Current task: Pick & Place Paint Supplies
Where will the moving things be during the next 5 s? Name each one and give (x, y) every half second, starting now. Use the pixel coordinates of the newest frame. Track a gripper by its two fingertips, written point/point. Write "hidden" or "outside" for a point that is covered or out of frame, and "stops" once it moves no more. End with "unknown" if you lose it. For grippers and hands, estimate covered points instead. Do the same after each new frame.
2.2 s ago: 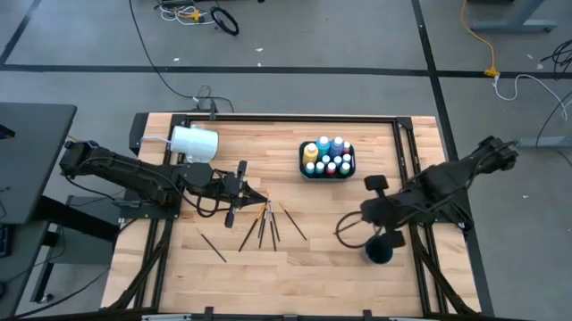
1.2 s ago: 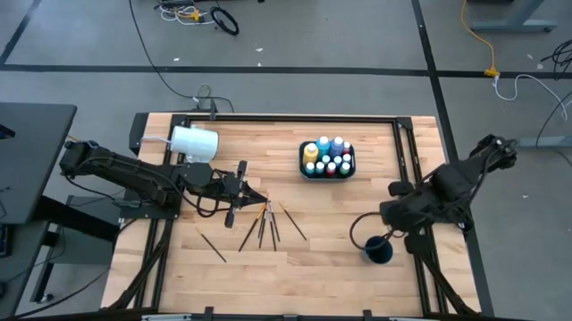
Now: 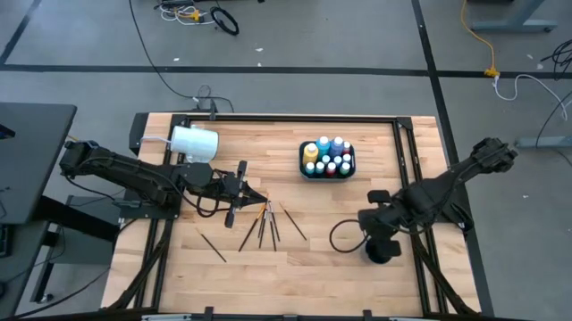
dark blue cup: (377, 251) (371, 251) (365, 251) (358, 251) (336, 228) (321, 214) (317, 214) (314, 213) stops
robot's left gripper: (268, 200)/(267, 201) (268, 200)/(267, 201) (268, 200)/(267, 201) (268, 199)/(268, 200) (268, 199)/(268, 200) (268, 199)/(268, 200) (268, 199)/(268, 200) (268, 196)/(268, 198) (264, 190)/(264, 196) (224, 203)/(224, 209) (200, 218)/(199, 224)
robot's right gripper: (371, 232)/(371, 229) (372, 238)/(371, 230) (373, 241)/(371, 236) (358, 237)/(358, 236) (332, 207)/(332, 207) (314, 202)/(314, 202) (312, 205)/(312, 203) (307, 206)/(305, 202) (314, 202)/(313, 197) (298, 212)/(297, 206) (289, 232)/(288, 227)

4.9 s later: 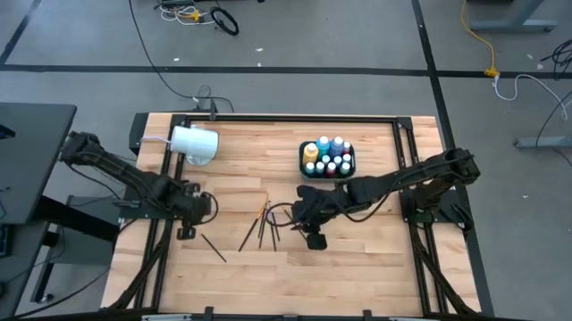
thin black paintbrush: (211, 245) (211, 245) (211, 245) (212, 245) (223, 248) (238, 234) (241, 230) (242, 229) (243, 228) (243, 226) (258, 212)
robot's left gripper: (202, 216)/(201, 222) (192, 222)/(191, 228) (196, 226)/(195, 232) (196, 228)/(196, 230) (206, 230)/(206, 230) (229, 221)/(229, 221) (231, 221)/(231, 221) (231, 221)/(231, 221) (235, 220)/(235, 220) (236, 221)/(236, 221) (242, 209)/(242, 209)
robot's right gripper: (293, 228)/(292, 223) (280, 237)/(279, 232) (280, 234)/(279, 228) (281, 234)/(280, 229) (278, 229)/(278, 224) (273, 222)/(272, 215) (261, 217)/(261, 207) (243, 231)/(243, 221) (237, 232)/(236, 222) (238, 226)/(238, 224) (240, 218)/(240, 217)

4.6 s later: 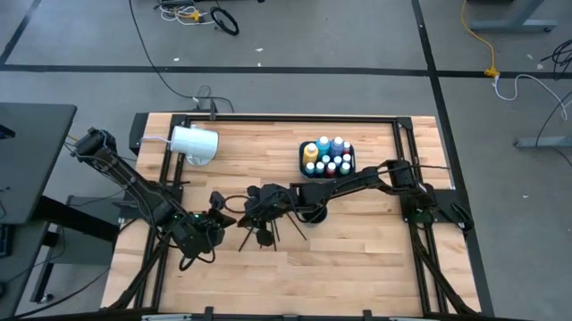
thin black paintbrush: (243, 226) (262, 208) (286, 200) (306, 205) (307, 210) hidden hidden hidden hidden hidden hidden
long paintbrush with orange ferrule: (252, 227) (252, 227) (252, 227) (252, 227) (252, 227) (253, 227) (253, 227) (251, 226) (253, 222) (259, 216) (261, 216)
robot's left gripper: (236, 220)/(236, 221) (243, 206)/(244, 206) (241, 200)/(241, 200) (244, 192)/(244, 192) (254, 202)/(254, 203) (261, 203)/(264, 211) (261, 201)/(265, 208) (263, 204)/(263, 205) (267, 198)/(267, 198) (270, 194)/(270, 194) (270, 205)/(270, 205)
robot's right gripper: (238, 226)/(238, 225) (244, 211)/(244, 211) (283, 198)/(284, 197) (306, 200)/(306, 199) (307, 203)/(308, 199) (306, 206)/(309, 197) (306, 206)/(309, 197) (306, 206)/(309, 197) (304, 206)/(306, 198) (291, 213)/(292, 205) (275, 207)/(277, 198)

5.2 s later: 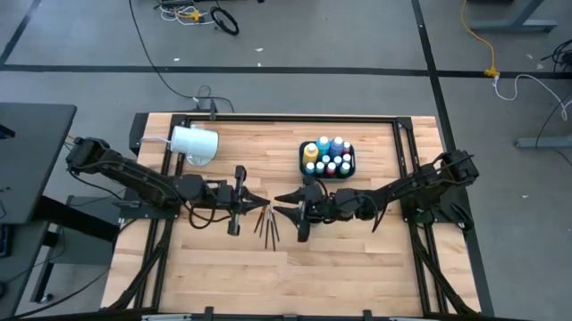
long paintbrush with orange ferrule: (261, 215) (261, 214) (260, 214) (264, 208) (277, 202) (308, 203) (310, 205) (309, 207) stops
robot's left gripper: (270, 202)/(270, 202) (270, 198)/(270, 198) (270, 197)/(270, 197) (271, 198)/(271, 199) (271, 191)/(271, 197) (271, 189)/(271, 196) (271, 189)/(271, 196) (271, 189)/(271, 196) (271, 189)/(271, 196) (271, 190)/(271, 197) (265, 186)/(267, 192)
robot's right gripper: (274, 207)/(275, 198) (270, 203)/(271, 195) (263, 204)/(264, 195) (262, 201)/(262, 201) (276, 197)/(276, 196) (303, 198)/(303, 197) (307, 202)/(307, 202) (309, 207)/(309, 204) (305, 208)/(306, 200) (303, 211)/(303, 202) (305, 221)/(303, 211)

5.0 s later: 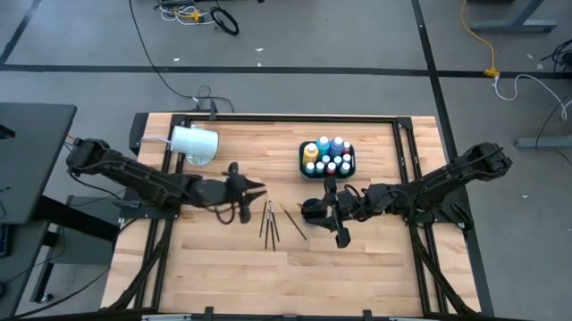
slender dark paintbrush: (264, 216) (264, 216) (264, 216) (261, 215) (261, 214) (265, 216) (267, 222) (269, 230) (270, 233) (271, 230) (273, 229)
black-handled paintbrush: (267, 227) (267, 227) (267, 227) (267, 227) (267, 227) (267, 227) (267, 227) (265, 228) (256, 230) (252, 231) (250, 232)
robot's left gripper: (265, 186)/(267, 192) (265, 183)/(270, 190) (265, 189)/(270, 195) (265, 190)/(268, 193) (267, 192)/(267, 193) (280, 192)/(280, 192) (277, 201)/(278, 205) (278, 218)/(278, 229) (274, 229)/(273, 238) (272, 230)/(272, 234) (274, 229)/(274, 230)

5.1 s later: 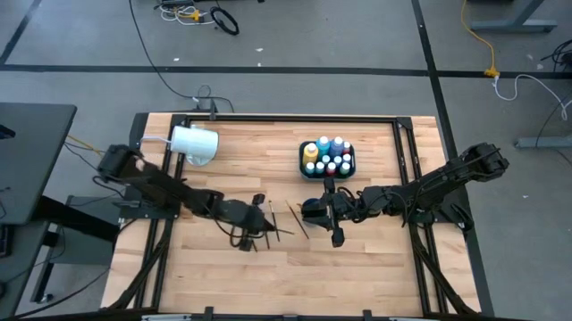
slender dark paintbrush: (273, 229) (262, 229) (271, 207) (273, 204) (281, 206) (298, 208) (316, 210) (311, 211) stops
robot's left gripper: (275, 230)/(275, 231) (267, 229)/(267, 230) (273, 207)/(273, 208) (273, 203)/(273, 204) (274, 199)/(274, 206) (274, 200)/(274, 207) (274, 200)/(274, 207) (272, 203)/(272, 209) (255, 218)/(254, 224) (246, 214)/(243, 226) (246, 215)/(242, 227)
robot's right gripper: (302, 219)/(301, 209) (302, 215)/(302, 205) (286, 209)/(287, 198) (284, 208)/(285, 203) (286, 205)/(286, 204) (323, 210)/(323, 209) (319, 210)/(319, 209) (317, 211)/(317, 206) (310, 210)/(310, 202) stops

